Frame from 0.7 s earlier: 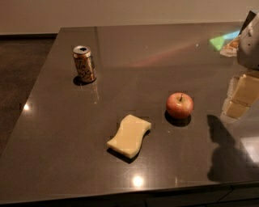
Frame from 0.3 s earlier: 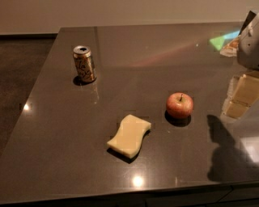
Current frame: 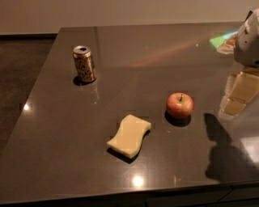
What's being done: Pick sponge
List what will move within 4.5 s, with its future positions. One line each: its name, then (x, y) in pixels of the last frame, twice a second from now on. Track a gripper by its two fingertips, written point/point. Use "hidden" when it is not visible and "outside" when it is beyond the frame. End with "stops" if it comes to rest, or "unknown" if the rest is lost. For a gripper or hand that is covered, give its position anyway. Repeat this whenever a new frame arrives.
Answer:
yellow sponge: (129, 136) (129, 136) (129, 136) (129, 136) (129, 136) (129, 136) (129, 136) (127, 138) (125, 128) (123, 115)
robot gripper: (218, 51)/(224, 118) (189, 48)/(204, 113) (163, 58)/(188, 120) (141, 74)/(177, 134) (129, 92)/(170, 148) (125, 103)/(161, 153) (121, 114)/(153, 157) (123, 121)/(141, 147) (123, 112)/(139, 137) (123, 99)/(138, 123)

